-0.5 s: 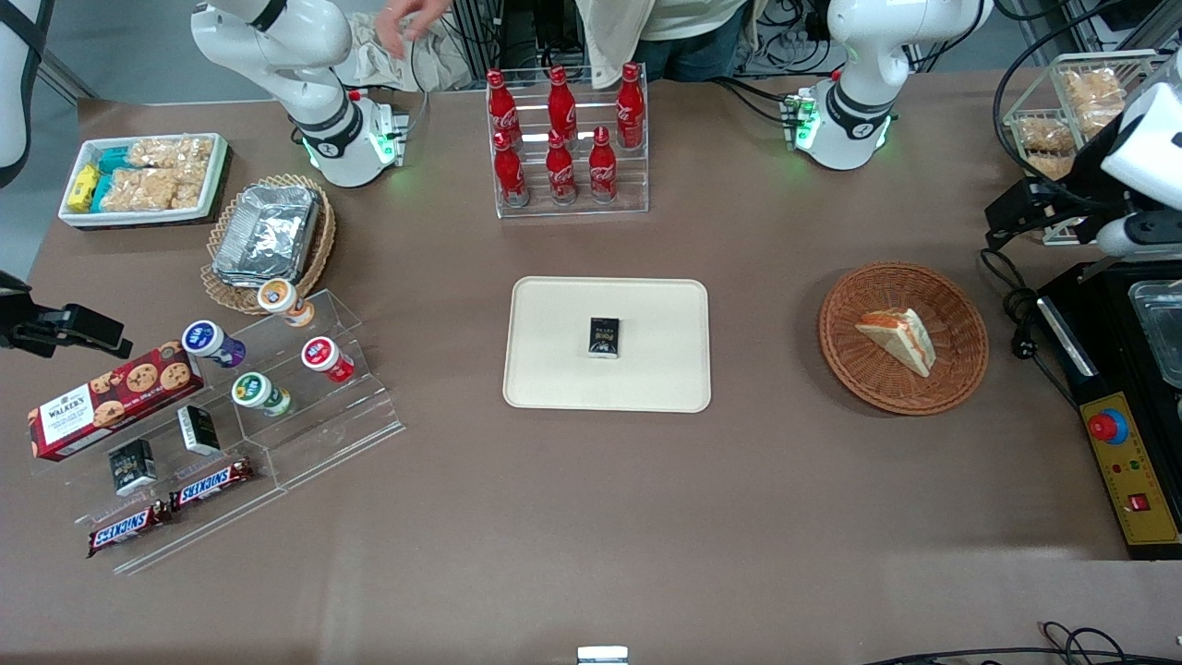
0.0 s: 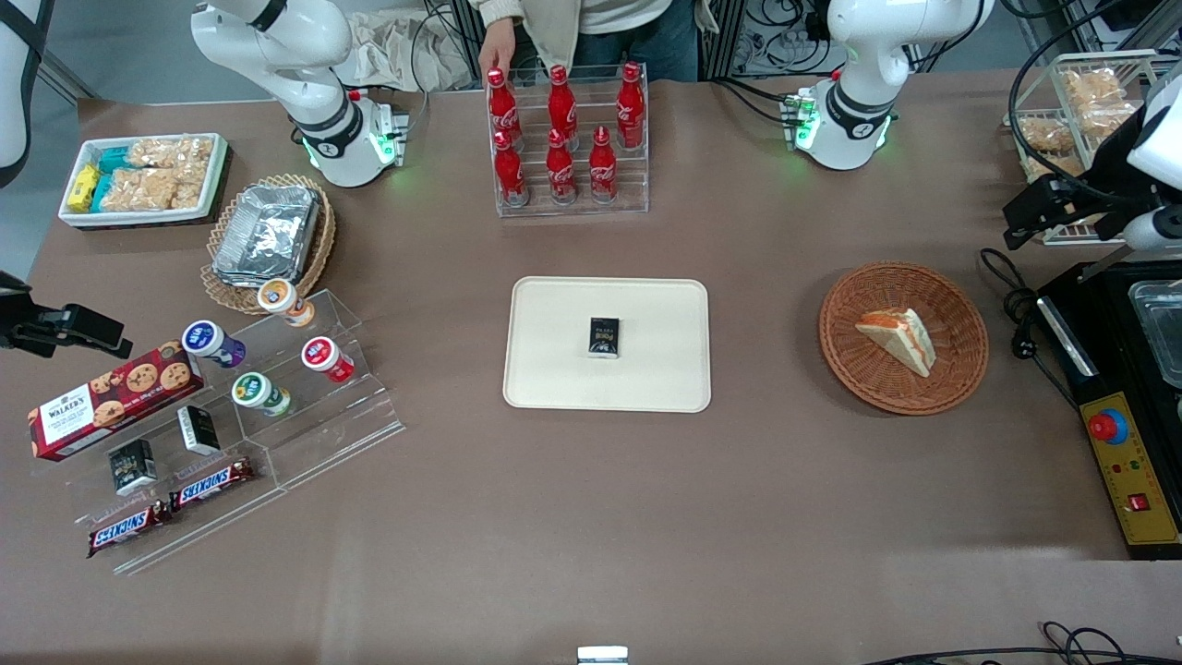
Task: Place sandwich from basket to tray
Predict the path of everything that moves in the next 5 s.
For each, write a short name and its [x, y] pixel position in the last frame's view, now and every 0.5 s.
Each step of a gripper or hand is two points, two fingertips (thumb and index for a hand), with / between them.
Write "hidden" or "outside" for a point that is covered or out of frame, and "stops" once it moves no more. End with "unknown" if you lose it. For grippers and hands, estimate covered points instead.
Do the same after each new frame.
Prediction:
triangular sandwich: [898, 338] [898, 338] [898, 338] [898, 338] [898, 338] [898, 338] [898, 338] [898, 338] [898, 338] [908, 319] [886, 299]
human hand on the left: [504, 65]/[489, 72] [524, 51]/[511, 59] [543, 38]/[532, 45] [559, 28]/[549, 35] [506, 33]/[499, 42] [541, 39]/[532, 49] [617, 48]/[605, 56] [657, 55]/[647, 63] outside outside [617, 31]/[608, 42]
gripper: [1010, 243]/[1091, 236] [1007, 265]/[1068, 229] [961, 299]/[1003, 253] [905, 327]/[937, 285] [891, 337]/[924, 298] [900, 343]/[931, 304] [896, 349]/[926, 312] [888, 348]/[918, 311] [898, 341]/[913, 322] [911, 321]/[925, 308] [888, 290]/[902, 289]

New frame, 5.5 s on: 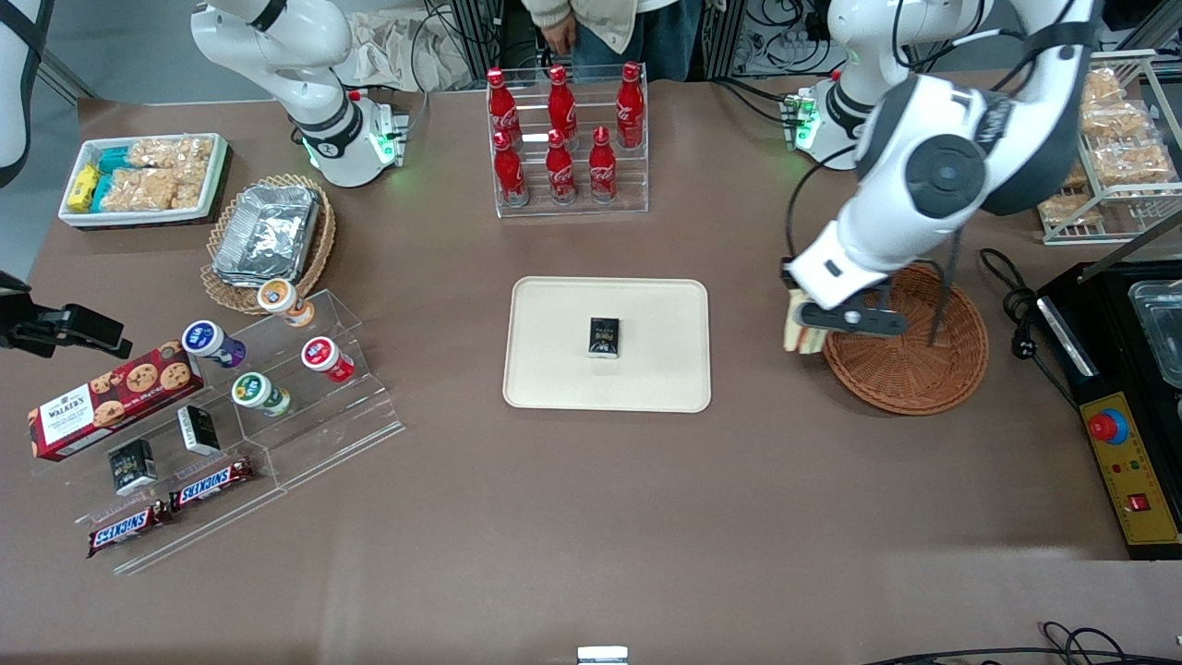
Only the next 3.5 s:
triangular sandwich: [805, 310] [732, 322] [700, 334] [690, 340] stops
human hand on the left: [573, 42]/[563, 54] [565, 60]/[555, 69] [584, 55]/[575, 64] [651, 40]/[642, 51] [616, 30]/[607, 40] [581, 19]/[571, 28] outside outside
gripper: [804, 291]/[818, 293] [722, 304]/[735, 306] [694, 320]/[705, 323] [687, 327]/[698, 329] [676, 328]/[700, 332] [681, 334]/[733, 338] [731, 341]/[797, 341] [833, 318]/[905, 321]

